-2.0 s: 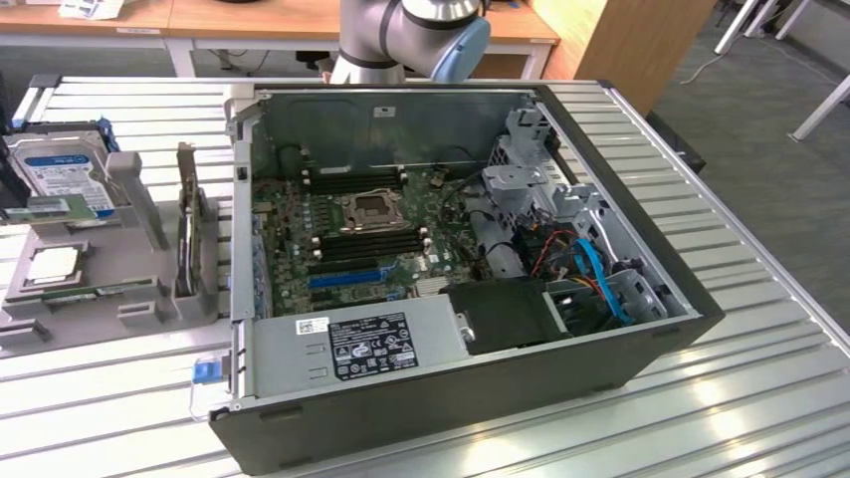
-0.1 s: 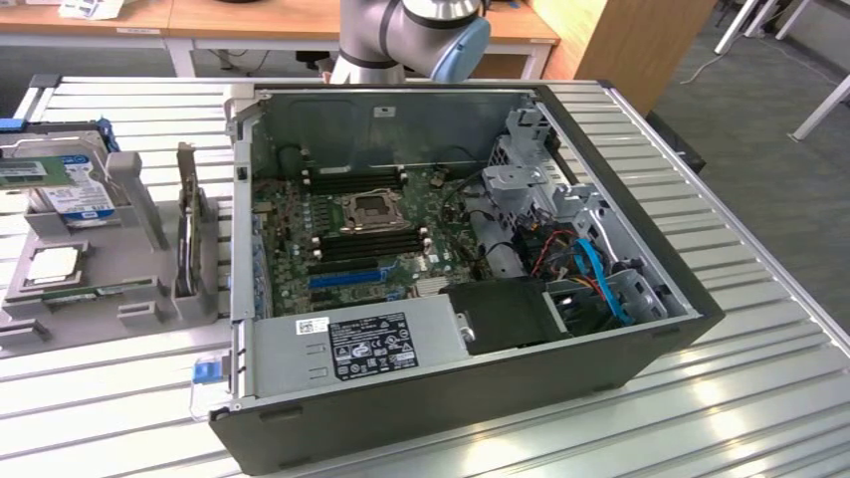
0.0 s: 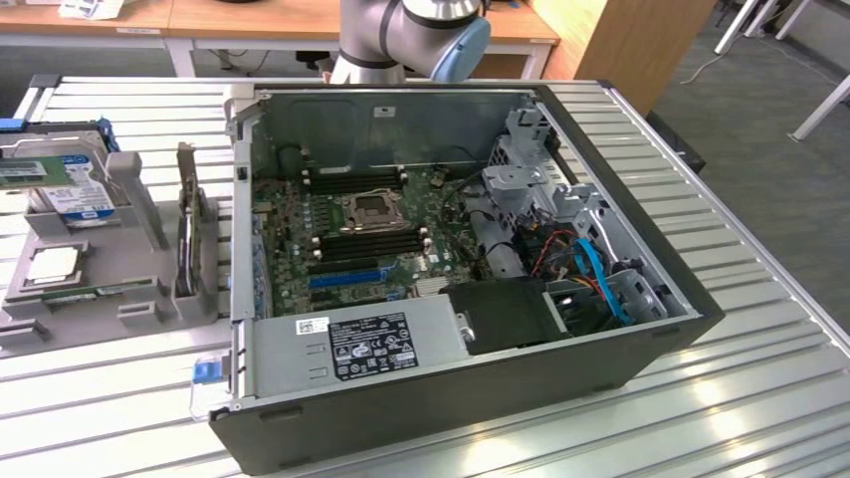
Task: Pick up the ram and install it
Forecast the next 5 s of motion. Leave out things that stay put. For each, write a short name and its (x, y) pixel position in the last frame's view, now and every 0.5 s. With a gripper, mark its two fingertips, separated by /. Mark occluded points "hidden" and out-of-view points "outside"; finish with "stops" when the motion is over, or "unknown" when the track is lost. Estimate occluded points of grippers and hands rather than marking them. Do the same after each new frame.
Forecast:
green RAM stick: (24, 173) (28, 173) (36, 172) (46, 171) (62, 170) (79, 169) (97, 169) (121, 168) (146, 166) (171, 165) (199, 163)
black robot gripper: outside (3, 167)/(5, 162) (16, 167)/(19, 161) (35, 166)/(38, 160) (65, 165)/(67, 160) (94, 164)/(97, 159) (122, 162)/(125, 157) (150, 161)/(152, 156) (175, 160)/(178, 155) (201, 159)/(202, 154) (227, 158)/(228, 153)

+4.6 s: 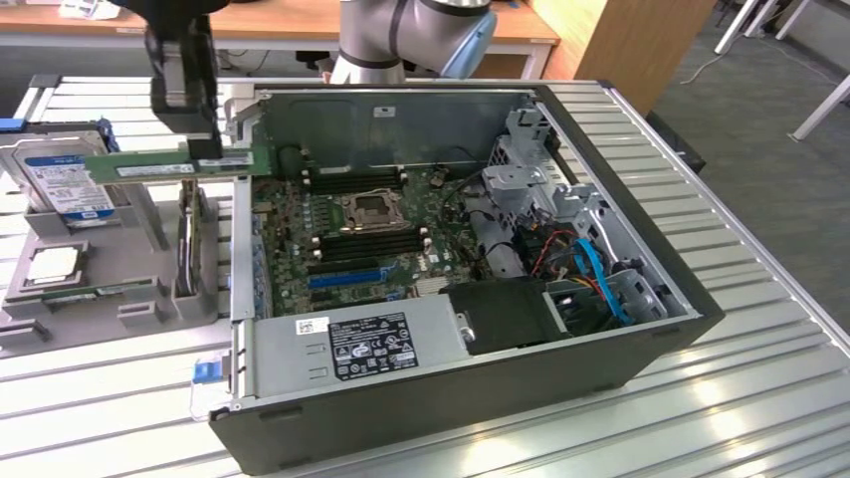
green RAM stick: (178, 165) (205, 163) (232, 162) (260, 161) (287, 160) (313, 158) (340, 157) (353, 156) (366, 155) (379, 154) (382, 150)
black robot gripper: (206, 159)/(207, 154) (232, 158)/(234, 152) (260, 156)/(261, 151) (288, 154)/(290, 149) (316, 153)/(317, 148) (342, 152)/(343, 146) (368, 150)/(369, 145) (381, 149)/(382, 144) (394, 148)/(395, 143) (408, 148)/(408, 142) (411, 143)/(411, 138)

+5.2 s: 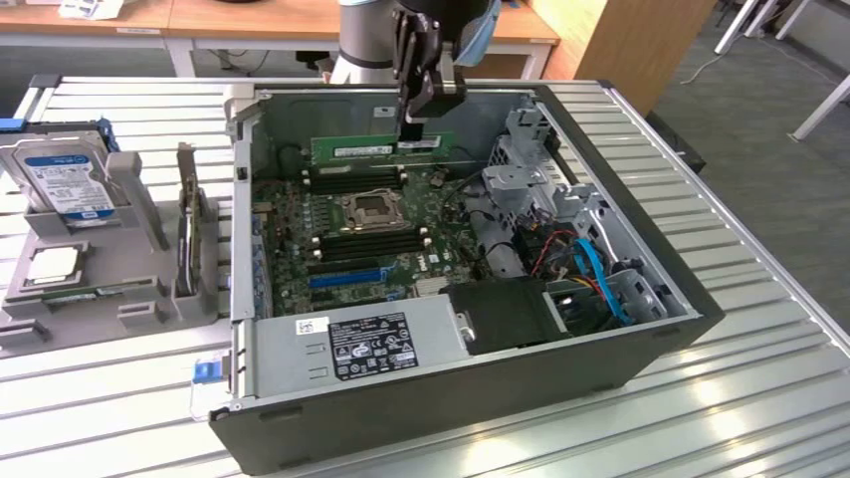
green RAM stick: (381, 147) (376, 136) (374, 127) (372, 121) (372, 125) (372, 130) (372, 135) (372, 140) (372, 143) (379, 143) (381, 145)
black robot gripper: (410, 141)/(410, 135) (406, 129)/(406, 124) (402, 120)/(402, 116) (400, 113)/(400, 109) (399, 118)/(399, 113) (398, 123)/(398, 118) (397, 128)/(397, 123) (396, 133)/(396, 128) (396, 137)/(396, 131) (403, 137)/(403, 131) (405, 138)/(405, 133)

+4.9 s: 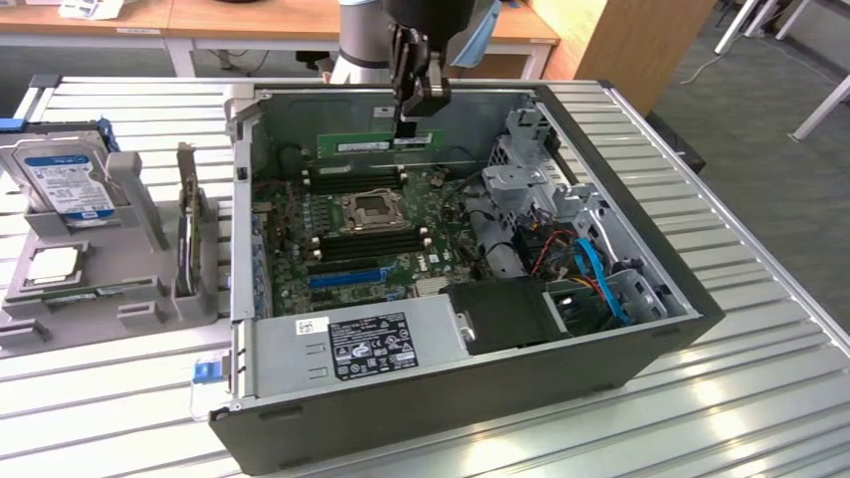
green RAM stick: (381, 143) (379, 151) (379, 157) (378, 161) (377, 163) (377, 163) (377, 167) (377, 176) (377, 182) (376, 188) (375, 193)
black robot gripper: (405, 137)/(405, 131) (404, 144)/(404, 139) (403, 151)/(403, 145) (402, 154)/(402, 149) (402, 157)/(402, 151) (402, 157)/(402, 151) (402, 161)/(402, 155) (400, 171)/(400, 165) (399, 177)/(399, 172) (399, 182)/(399, 177) (398, 188)/(398, 183)

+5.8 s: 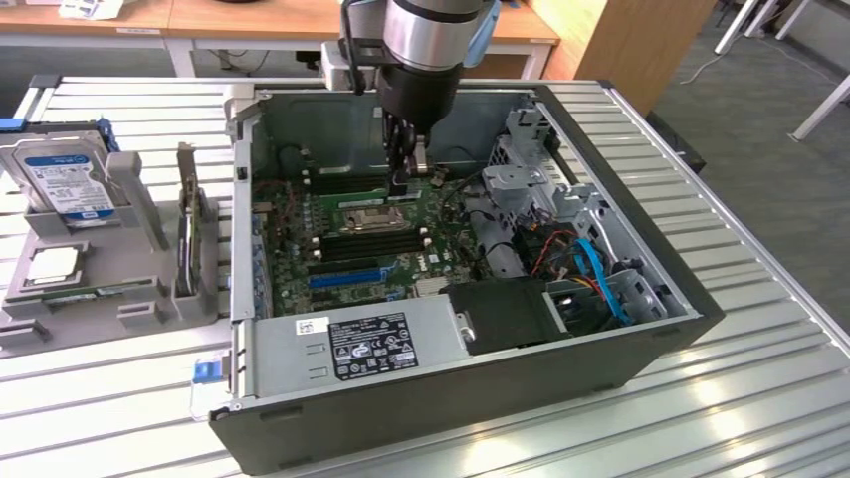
green RAM stick: (375, 202) (374, 203) (374, 205) (374, 206) (373, 208) (373, 212) (373, 215) (373, 219) stops
black robot gripper: (397, 197)/(397, 191) (397, 198)/(397, 193) (397, 199)/(397, 194) (397, 201)/(397, 195) (397, 203)/(397, 197) (396, 206)/(396, 201) (396, 210)/(396, 205) (396, 214)/(396, 208) stops

